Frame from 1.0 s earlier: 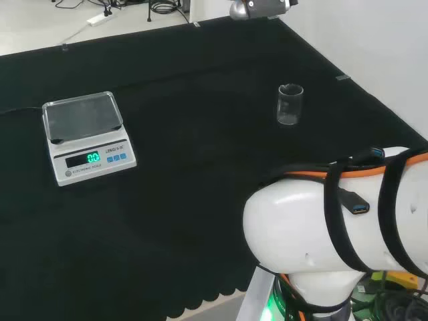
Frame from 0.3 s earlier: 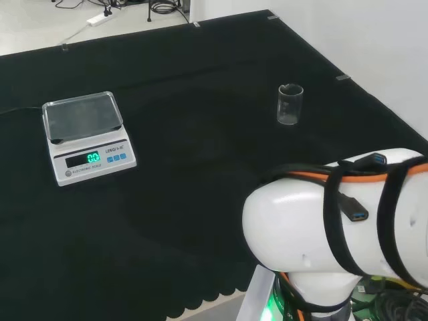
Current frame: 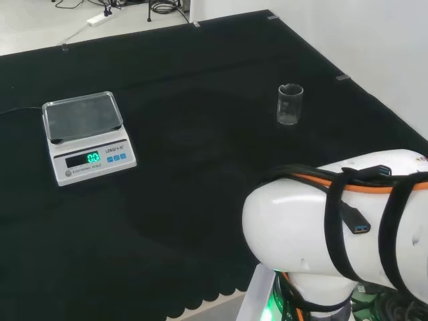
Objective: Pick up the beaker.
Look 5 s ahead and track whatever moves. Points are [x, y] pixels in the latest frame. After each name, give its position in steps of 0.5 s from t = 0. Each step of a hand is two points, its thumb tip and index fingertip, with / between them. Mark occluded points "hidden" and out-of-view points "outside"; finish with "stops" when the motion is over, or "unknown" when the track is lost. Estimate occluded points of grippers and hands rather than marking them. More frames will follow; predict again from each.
five-fingered robot hand: outside outside [209, 9]/[263, 13] [215, 35]/[263, 35] [227, 52]/[271, 52] [241, 57]/[282, 57] [255, 62]/[294, 62] [241, 74]/[276, 73] [245, 83]/[278, 82] [252, 92]/[282, 90] [264, 96]/[294, 94]

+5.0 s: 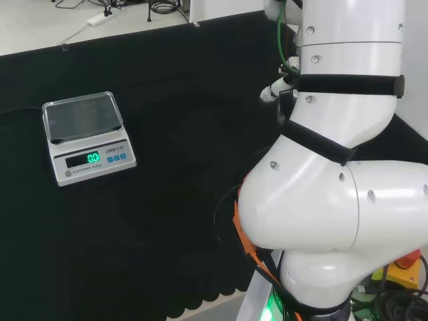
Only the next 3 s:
clear glass beaker: [290, 104] [290, 104] [290, 104] [285, 106] [287, 105] [279, 96] [267, 90]
five-fingered robot hand: [264, 96]/[294, 94] [269, 101]/[297, 99] [268, 108]/[294, 107] [268, 108]/[289, 108] [272, 108]/[291, 107] [264, 98]/[283, 97] [251, 91]/[271, 89]

